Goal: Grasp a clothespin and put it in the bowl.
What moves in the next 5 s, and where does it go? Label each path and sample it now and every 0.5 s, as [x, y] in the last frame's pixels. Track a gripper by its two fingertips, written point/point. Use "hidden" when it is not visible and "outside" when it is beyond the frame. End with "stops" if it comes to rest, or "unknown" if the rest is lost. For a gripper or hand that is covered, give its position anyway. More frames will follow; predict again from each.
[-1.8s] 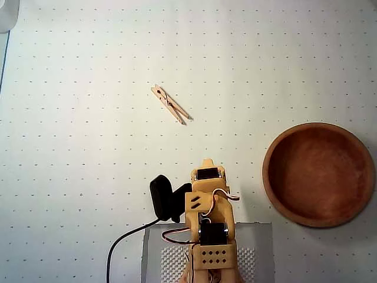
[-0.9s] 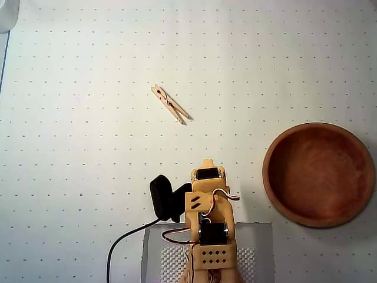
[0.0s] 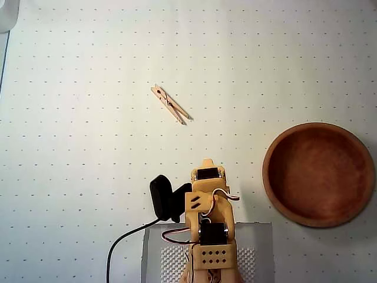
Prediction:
gripper: [207, 162]/[207, 162] [203, 161]/[203, 161] [208, 134]/[208, 134] [209, 99]/[209, 99] [209, 107]/[209, 107] [204, 109]/[204, 109] [194, 107]/[194, 107] [176, 103]/[176, 103] [176, 102]/[176, 102] [183, 94]/[183, 94] [169, 95]/[169, 95]

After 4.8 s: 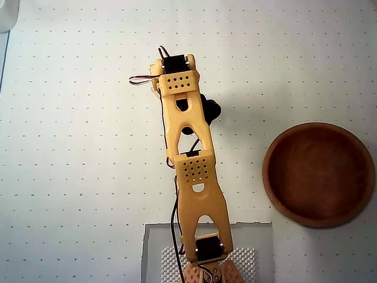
gripper: [180, 94]/[180, 94] [161, 96]/[161, 96] [168, 95]/[153, 104] [174, 92]/[159, 101] [172, 97]/[157, 106] [172, 98]/[156, 106] [173, 98]/[158, 106] [174, 98]/[166, 102] [174, 98]/[168, 101] [172, 84]/[165, 87] [184, 67]/[176, 68]

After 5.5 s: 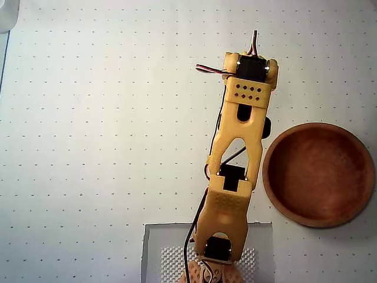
gripper: [254, 86]/[246, 84] [272, 140]/[265, 137] [309, 176]/[302, 170] [326, 187]/[320, 181] [318, 178]/[312, 173] [313, 185]/[304, 178] [317, 182]/[308, 175] [317, 186]/[314, 183] [326, 178]/[326, 178] [321, 178]/[321, 178] [246, 159]/[246, 159]

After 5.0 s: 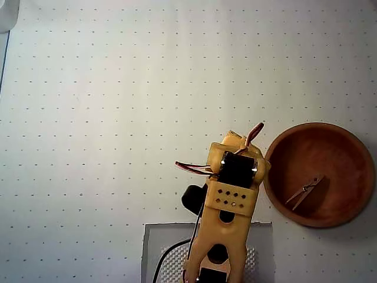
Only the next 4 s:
gripper: [246, 159]/[246, 159] [212, 110]/[212, 110] [218, 80]/[218, 80] [224, 92]/[224, 92] [211, 130]/[211, 130] [211, 151]/[211, 151] [210, 166]/[210, 166] stops

